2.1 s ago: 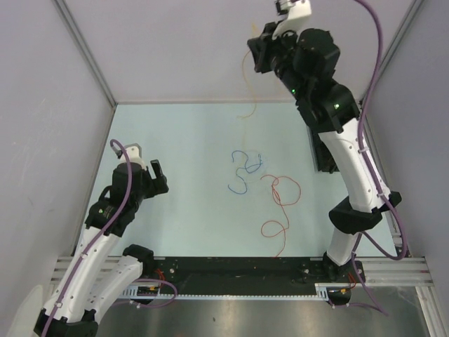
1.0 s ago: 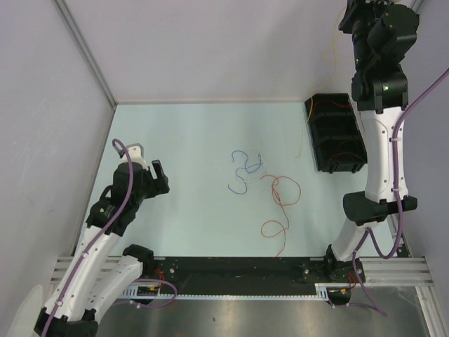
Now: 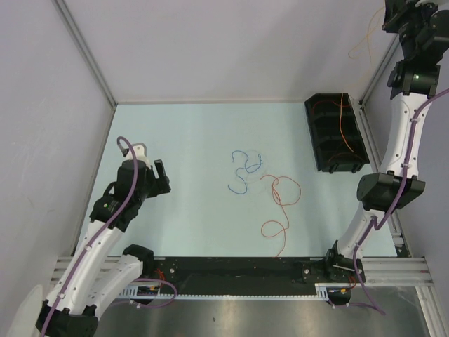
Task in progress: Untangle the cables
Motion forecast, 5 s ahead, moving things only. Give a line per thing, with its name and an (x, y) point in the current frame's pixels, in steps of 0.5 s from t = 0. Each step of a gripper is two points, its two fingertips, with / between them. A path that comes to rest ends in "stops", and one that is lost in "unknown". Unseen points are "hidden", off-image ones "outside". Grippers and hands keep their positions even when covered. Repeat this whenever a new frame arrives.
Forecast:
yellow cable: (357, 76) (360, 70) (355, 75) (351, 85) (350, 99) (344, 118) (340, 117) (340, 111) (332, 116) (333, 121) (333, 125)
robot's right gripper: outside outside outside (378, 38)/(378, 38) (381, 60)/(381, 60) (364, 82)/(364, 82) (347, 86)/(347, 86) (353, 55)/(353, 55) (341, 104)/(341, 104) (353, 99)/(353, 99) (356, 111)/(356, 111)

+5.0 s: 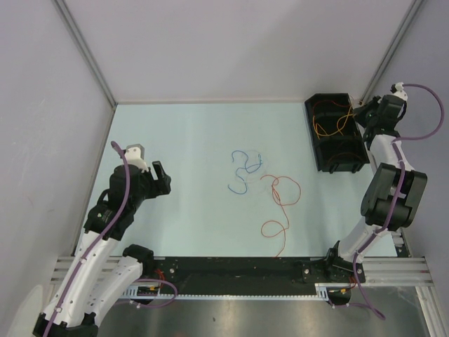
blue cable: (245, 170) (245, 170) (245, 170) (245, 170) (245, 170) (245, 170) (246, 172) (247, 132) (227, 186) (232, 199) (231, 207)
robot's left gripper: (148, 181)/(169, 178) (148, 181)/(169, 178) (148, 181)/(169, 178) (153, 181)/(172, 179) (202, 182)/(218, 185) (245, 163)/(259, 169) (256, 164)/(256, 164) (240, 121)/(240, 121) (227, 172)/(227, 172) (228, 189)/(228, 189) (229, 190)/(229, 190)
robot's right gripper: (356, 110)/(356, 110) (349, 123)/(349, 123) (345, 112)/(354, 121) (326, 101)/(339, 110) (291, 150)/(307, 156) (297, 166)/(313, 173) (298, 171)/(315, 178) (293, 165)/(308, 171) (273, 175)/(279, 164) (247, 199)/(249, 183) (239, 192)/(245, 179)

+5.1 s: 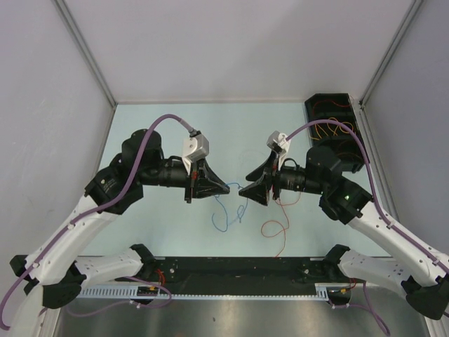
blue cable: (230, 209) (229, 209) (228, 208) (228, 204) (244, 175) (293, 106) (328, 91) (334, 93) (334, 94) (334, 95) (332, 99)
robot's left gripper: (229, 190)/(229, 190) (228, 189)/(228, 189) (227, 191)/(227, 191) (227, 190)/(227, 190) (213, 183)/(228, 201) (176, 190)/(197, 201) (166, 187)/(188, 196) (168, 187)/(190, 195) (166, 185)/(189, 192) stops
robot's right gripper: (239, 192)/(245, 178) (238, 186)/(238, 186) (235, 190)/(240, 180) (235, 187)/(235, 187) (254, 142)/(254, 142) (309, 79)/(309, 79) (341, 77)/(341, 77) (350, 73)/(350, 73) (353, 73)/(353, 73) (349, 82)/(349, 82) (345, 94)/(345, 94)

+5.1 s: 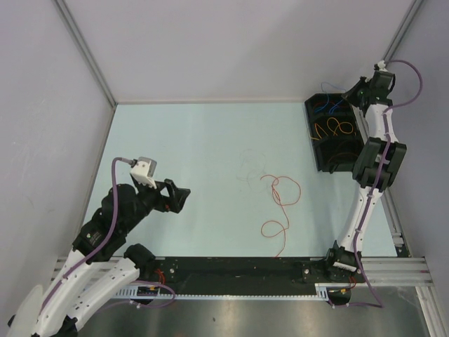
orange-red cable: (281, 209) (281, 209) (281, 209) (281, 209) (281, 209) (281, 209) (281, 209) (281, 209) (278, 199) (275, 159) (289, 133)
robot's left gripper: (167, 183)/(189, 189) (167, 183)/(189, 189) (166, 183)/(188, 189) (165, 183)/(187, 189) (164, 183)/(186, 189) (188, 190)/(207, 194) (180, 187)/(202, 193) (178, 186)/(200, 193) stops
robot's right gripper: (344, 96)/(344, 96) (347, 99)/(347, 99) (343, 96)/(343, 96) (343, 108)/(344, 108) (353, 86)/(361, 96) (320, 99)/(332, 108) (276, 178)/(290, 179) (271, 191)/(282, 191) (277, 190)/(277, 190) (287, 108)/(287, 108) (296, 105)/(296, 105)

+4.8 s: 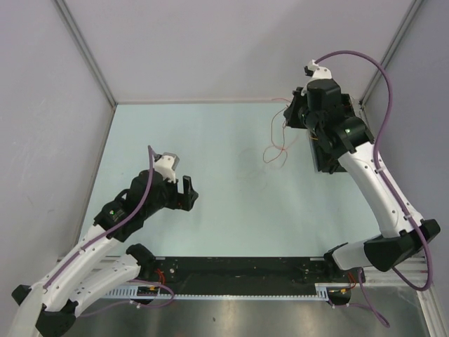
orange-red cable: (280, 136) (301, 129) (360, 120) (372, 123) (364, 130) (357, 138) (348, 145) (344, 152) (341, 155) stops
robot's right gripper: (287, 112)/(287, 112) (318, 96)/(318, 96) (389, 83)/(389, 83) (413, 81)/(413, 81) (397, 93)/(397, 93) (378, 107)/(378, 107) (361, 122)/(361, 122) (352, 132)/(352, 132) (344, 153)/(344, 153) (342, 157)/(342, 157) (341, 143)/(348, 152)

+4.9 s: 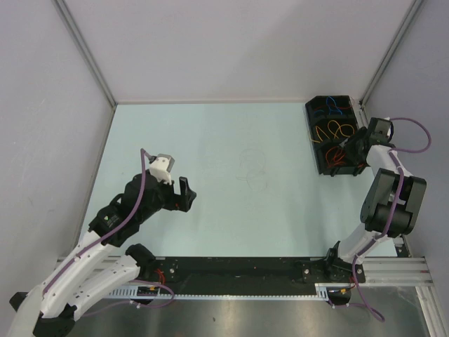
thin white cable: (253, 171) (253, 171) (253, 171) (253, 171) (253, 171) (253, 171) (253, 171) (253, 171) (253, 171) (265, 132) (277, 116)
robot's right gripper: (340, 147)/(347, 155) (351, 133)/(354, 136) (344, 150)/(344, 150) (336, 147)/(337, 147) (289, 138)/(300, 142) (262, 156)/(274, 155) (259, 161)/(270, 160) (258, 157)/(268, 155) (253, 165)/(261, 163) (261, 123)/(261, 123) (280, 94)/(280, 94)

